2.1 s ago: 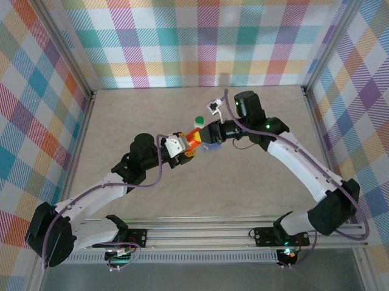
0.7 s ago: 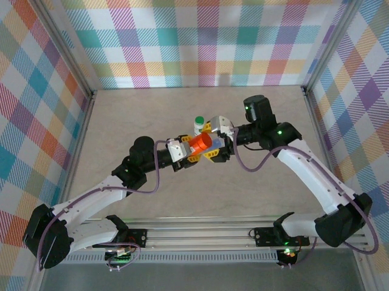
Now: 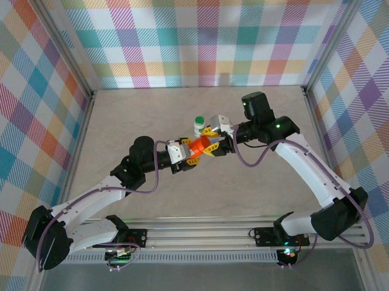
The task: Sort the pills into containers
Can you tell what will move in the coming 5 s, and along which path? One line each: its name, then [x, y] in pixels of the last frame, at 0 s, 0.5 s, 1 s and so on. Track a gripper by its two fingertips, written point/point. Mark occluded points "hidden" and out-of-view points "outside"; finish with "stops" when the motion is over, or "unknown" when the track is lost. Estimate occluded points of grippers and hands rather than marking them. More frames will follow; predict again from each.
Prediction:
orange pill bottle: [198, 147] [194, 142] [193, 142] [193, 142] [194, 142] [199, 135] [228, 117] [245, 110] [245, 111] [245, 111] hidden
robot's left gripper: [196, 145]/[200, 158] [193, 144]/[198, 156] [192, 142]/[197, 154] [192, 139]/[198, 151] [193, 140]/[198, 151] [189, 133]/[200, 154] [178, 132]/[193, 153] [172, 133]/[191, 149] [158, 129]/[180, 137] [147, 129]/[170, 131] [152, 136]/[166, 133]
robot's right gripper: [204, 150]/[202, 140] [196, 143]/[198, 136] [196, 130]/[203, 128] [195, 130]/[206, 129] [192, 136]/[201, 136] [196, 134]/[200, 134] [229, 99]/[236, 99] [243, 100]/[250, 100] [242, 104]/[253, 104] [243, 99]/[256, 100] [225, 122]/[236, 123]

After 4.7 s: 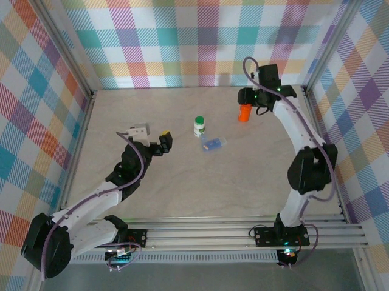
robot's left gripper: [144, 132]/[165, 131] [163, 135]/[174, 132] [175, 136]/[185, 133] [181, 138]/[190, 135] [185, 140]/[193, 137] [189, 142]/[197, 140] [191, 145]/[199, 143] [196, 147]/[204, 145] stops
robot's right gripper: [241, 98]/[254, 99] [222, 131]/[233, 132] [220, 136]/[230, 137] [215, 141]/[223, 140] stops

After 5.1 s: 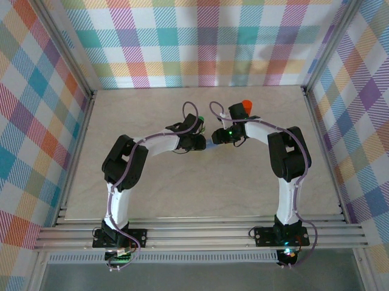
blue pill organizer: [210, 144] [207, 145] [204, 147] stops
robot's left gripper: [197, 145]/[202, 145] [189, 136]/[196, 136] [189, 140]/[195, 142] [195, 144]/[201, 151] [197, 141]/[205, 149] [196, 144]/[203, 152] [197, 146]/[205, 154] [197, 146]/[204, 153] [196, 147]/[203, 154] [196, 148]/[203, 154] [197, 148]/[202, 151]
robot's right gripper: [213, 141]/[221, 139] [212, 142]/[219, 140] [208, 144]/[215, 142] stops

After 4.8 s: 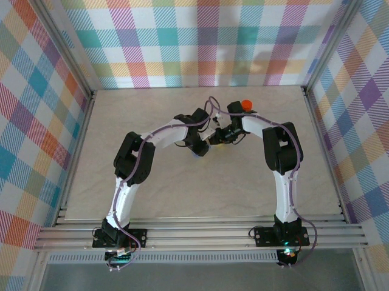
white pill bottle with green cap: hidden hidden [197, 126] [196, 126] [196, 126] [196, 126] [196, 126] [196, 126] [196, 126] [196, 127] [196, 115]
robot's left gripper: [197, 148]/[202, 153] [196, 147]/[202, 149] [194, 145]/[201, 147] [183, 138]/[190, 139] [181, 142]/[188, 143] [172, 129]/[181, 130] [147, 145]/[158, 145] [140, 149]/[154, 150] [141, 150]/[154, 150] [142, 150]/[155, 151] [146, 146]/[159, 147]
robot's right gripper: [209, 144]/[214, 143] [207, 142]/[212, 142] [207, 142]/[211, 142] [206, 143]/[211, 143] [207, 144]/[212, 144] [211, 138]/[220, 138] [196, 117]/[208, 112] [190, 124]/[199, 111] [190, 129]/[196, 115] [191, 129]/[194, 122] [189, 119]/[194, 113]

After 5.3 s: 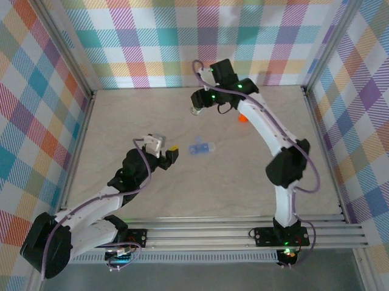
white pill bottle with green cap: [197, 106] [205, 132] [207, 139] [207, 140] [207, 140] [207, 139] [207, 137] [206, 133] [206, 129] stops
robot's left gripper: [164, 140]/[176, 146] [196, 133]/[205, 147] [208, 133]/[216, 146] [208, 134]/[215, 145] [206, 135]/[213, 147] [206, 135]/[213, 146] [206, 135]/[213, 145] [202, 131]/[210, 139] [202, 129]/[210, 136] [202, 128]/[211, 135] [206, 131]/[213, 140]
robot's right gripper: [194, 101]/[202, 98] [205, 125]/[212, 123] [205, 133]/[212, 132] [206, 132]/[213, 131] [205, 133]/[212, 132] [206, 132]/[213, 132] [207, 130]/[218, 129] [209, 119]/[220, 119] [207, 117]/[215, 118] [205, 117]/[211, 118] [209, 121]/[213, 121]

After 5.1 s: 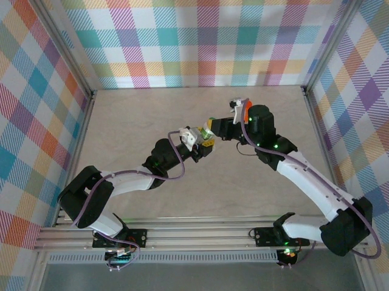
white pill bottle with green cap: [208, 130] [211, 132] [214, 135] [212, 134] [210, 133] [209, 134] [210, 135] [213, 135] [216, 136] [217, 135] [215, 131]
robot's left gripper: [207, 132]/[214, 140] [210, 134]/[217, 143] [211, 138]/[217, 147] [210, 135]/[217, 144] [209, 136]/[216, 145] [208, 134]/[215, 142] [210, 137]/[217, 145] [212, 136]/[218, 145] [215, 137]/[221, 146] [216, 140]/[221, 149] [213, 134]/[220, 142]
robot's right gripper: [210, 122]/[214, 121] [213, 125]/[218, 123] [220, 122]/[225, 118] [208, 124]/[221, 122] [209, 121]/[219, 122] [210, 123]/[221, 124] [209, 123]/[213, 123] [212, 122]/[216, 122] [217, 123]/[222, 121] [226, 120]/[240, 116] [216, 124]/[228, 126]

